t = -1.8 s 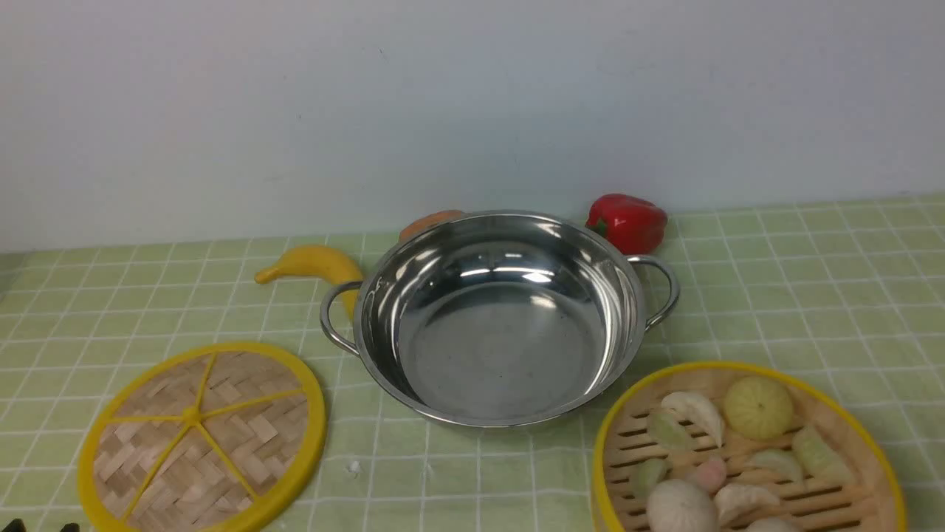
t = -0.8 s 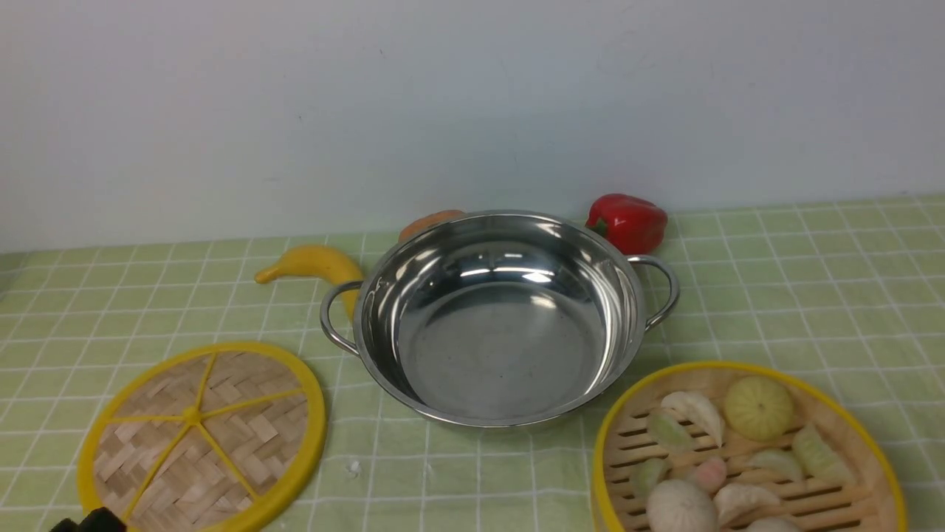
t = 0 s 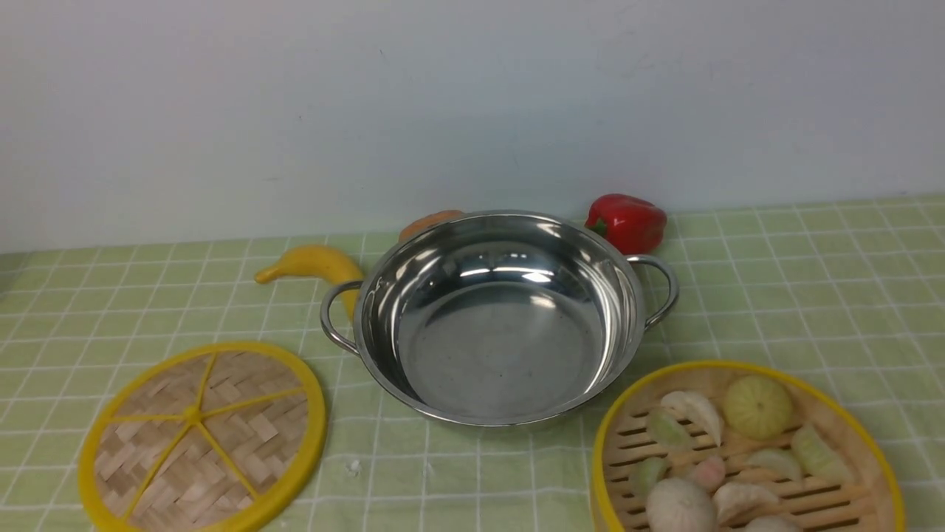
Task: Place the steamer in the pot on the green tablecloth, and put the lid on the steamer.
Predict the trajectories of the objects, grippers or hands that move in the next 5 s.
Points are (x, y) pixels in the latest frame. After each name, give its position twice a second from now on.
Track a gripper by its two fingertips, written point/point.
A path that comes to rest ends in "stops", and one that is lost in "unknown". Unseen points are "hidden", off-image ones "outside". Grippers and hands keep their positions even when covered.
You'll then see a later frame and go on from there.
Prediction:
bamboo steamer with dumplings: (750, 476) (750, 476) (750, 476) (752, 476) (770, 482) (747, 370) (591, 288) (498, 300) (497, 315) stops
robot's left gripper: outside (168, 336)/(201, 335) (90, 503)/(118, 501) (85, 503)/(117, 500) (84, 502)/(117, 499) (83, 502)/(117, 499) (83, 502)/(116, 499) (85, 494)/(118, 492) (82, 492)/(121, 489) (97, 402)/(138, 398) (154, 412)/(188, 408)
robot's right gripper: outside outside (924, 442)/outside (885, 496)/(919, 500) (892, 505)/(904, 506) outside (657, 211)/(668, 209) (584, 259)/(592, 256) (582, 277)/(592, 274) (577, 244)/(626, 227) outside

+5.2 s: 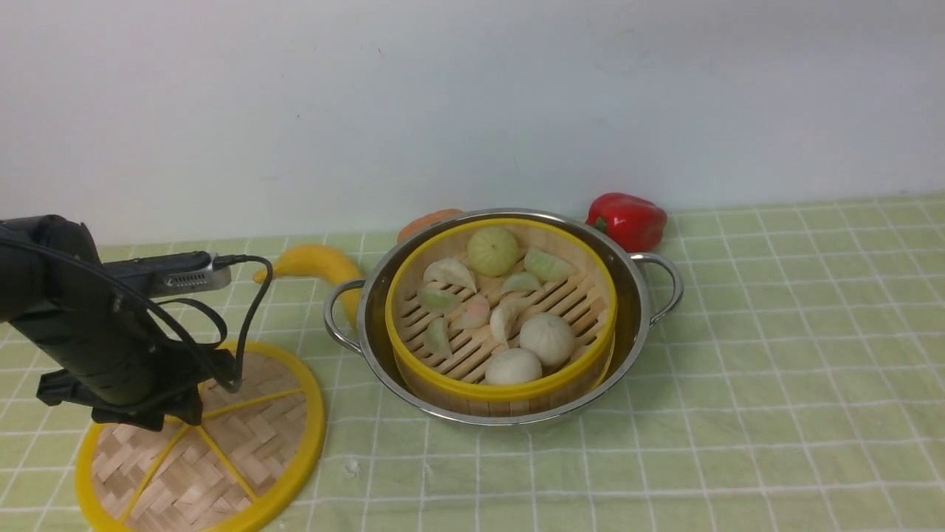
yellow-rimmed woven lid: (201, 440) (198, 442) (135, 284) (254, 255) (495, 313) (497, 310) stops
robot's left gripper: (163, 418)/(197, 414) (176, 418)/(201, 415) (98, 325)/(118, 325) (386, 153)/(402, 158) (487, 280)/(501, 286) (493, 258)/(507, 264) (492, 265)/(506, 271) (491, 265)/(506, 272) (432, 81)/(511, 115) (314, 89)/(314, 89) (235, 318)/(235, 318)

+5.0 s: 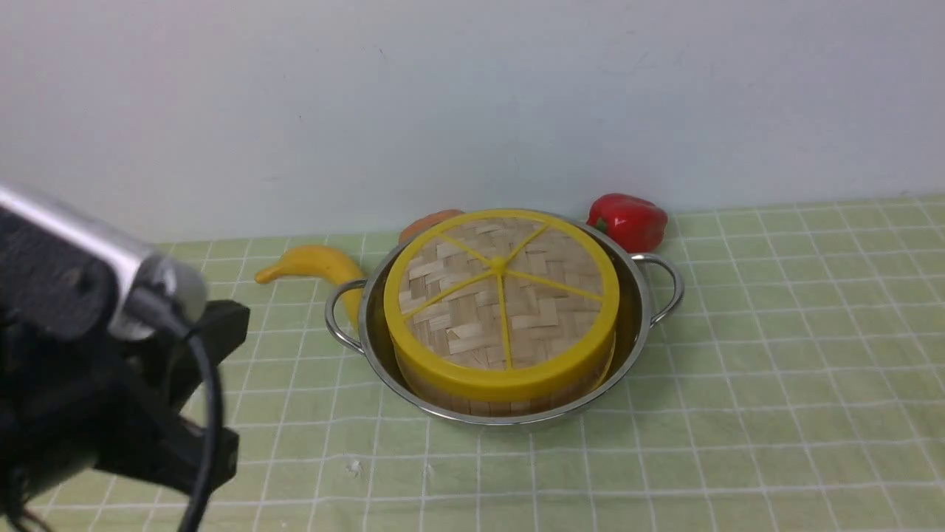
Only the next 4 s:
robot's left gripper: (235, 318)/(235, 318) (181, 339)/(183, 341) outside outside outside outside stops

